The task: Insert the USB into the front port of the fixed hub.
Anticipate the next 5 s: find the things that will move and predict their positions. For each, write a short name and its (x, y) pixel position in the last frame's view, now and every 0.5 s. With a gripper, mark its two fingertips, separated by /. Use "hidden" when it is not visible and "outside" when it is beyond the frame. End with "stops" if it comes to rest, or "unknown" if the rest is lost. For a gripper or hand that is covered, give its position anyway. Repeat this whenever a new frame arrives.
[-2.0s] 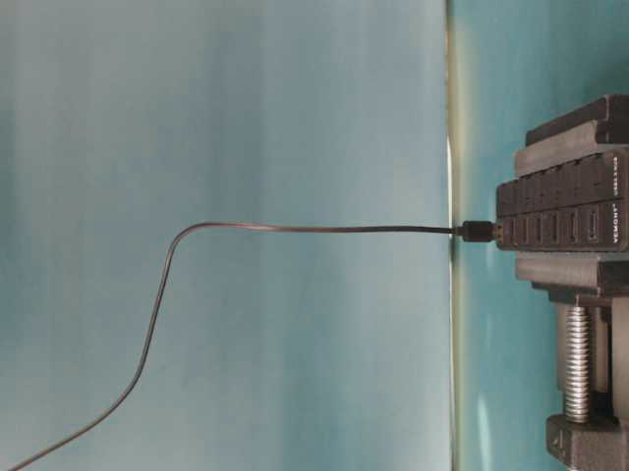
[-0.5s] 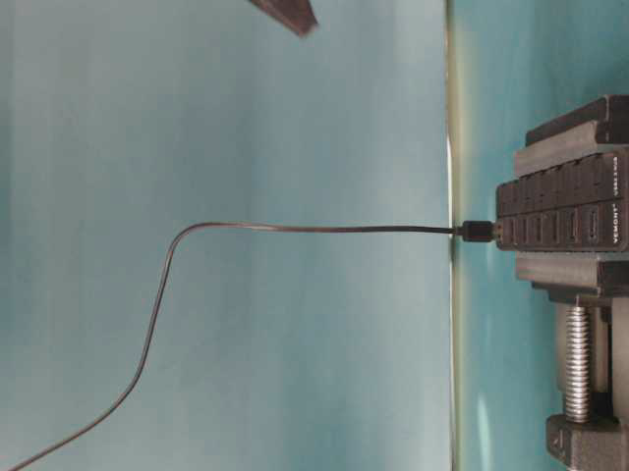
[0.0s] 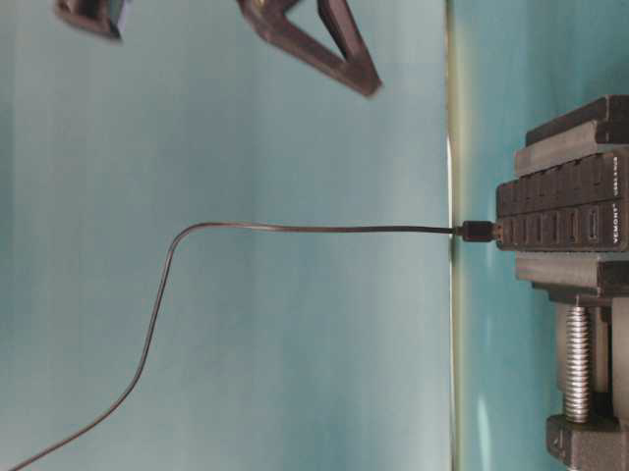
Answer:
robot's right gripper: (375, 88)/(375, 88) (417, 170)/(417, 170) (437, 202)/(437, 202) (438, 205)/(438, 205) (450, 207)/(431, 203) (458, 227)/(418, 217) (475, 246)/(433, 234) (481, 245)/(439, 234) (474, 242)/(447, 235) (467, 243)/(458, 241) (464, 244)/(457, 242)

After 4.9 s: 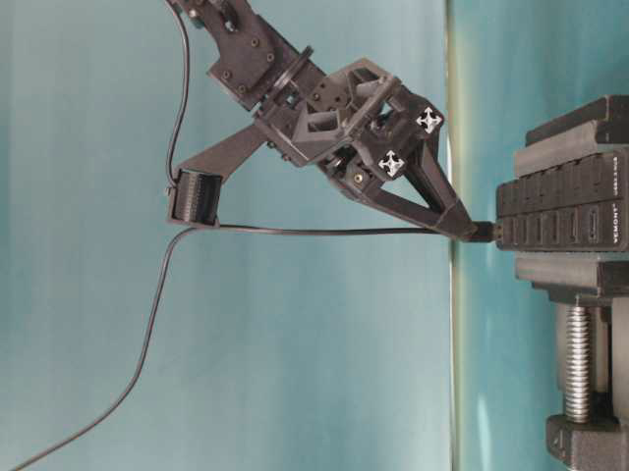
black USB plug with cable: (480, 232) (439, 239) (398, 232) (379, 239) (379, 242) (447, 233) (509, 225) (532, 224) (546, 223) (554, 223) (564, 219)
robot's right gripper: (465, 244)/(458, 242) (421, 250)/(416, 249) (370, 242)/(366, 241) (352, 249)/(348, 248) (348, 252)/(346, 252) (388, 243)/(387, 241) (485, 237)/(480, 236) (516, 233)/(510, 232) (525, 239)/(518, 238) (530, 237)/(522, 236) (540, 230)/(533, 229)

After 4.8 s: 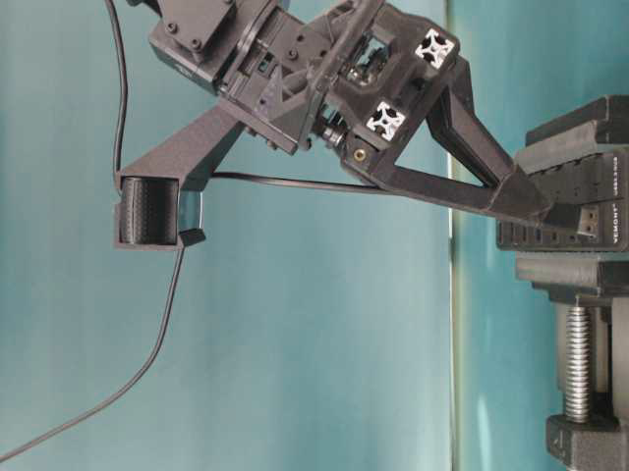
black USB plug with cable: (564, 217) (564, 222) (566, 225) (570, 224) stops
robot's right gripper: (540, 226)/(533, 225) (546, 247)/(538, 246) (556, 231)/(547, 230) (571, 228)/(562, 228) (582, 227)/(572, 226) (582, 227)/(572, 226) (579, 228)/(569, 227) (568, 250)/(519, 242) (547, 248)/(496, 236) (469, 231)/(438, 221) (432, 192)/(410, 189)

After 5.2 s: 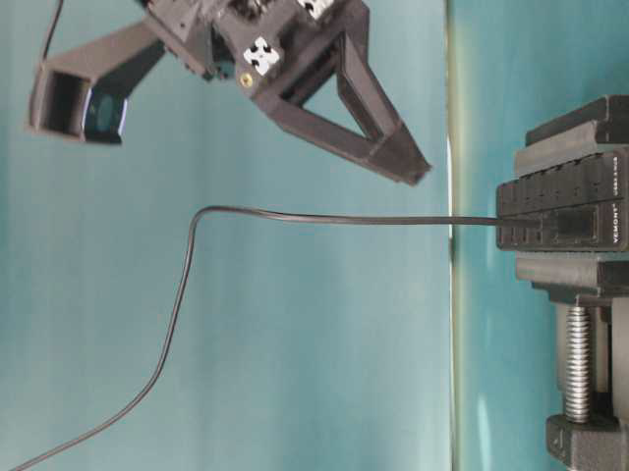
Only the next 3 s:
robot's right gripper: (421, 181)/(402, 180) (392, 154)/(380, 159) (394, 126)/(382, 137) (407, 109)/(393, 124) (396, 98)/(384, 115) (394, 88)/(383, 107) (425, 66)/(410, 88)

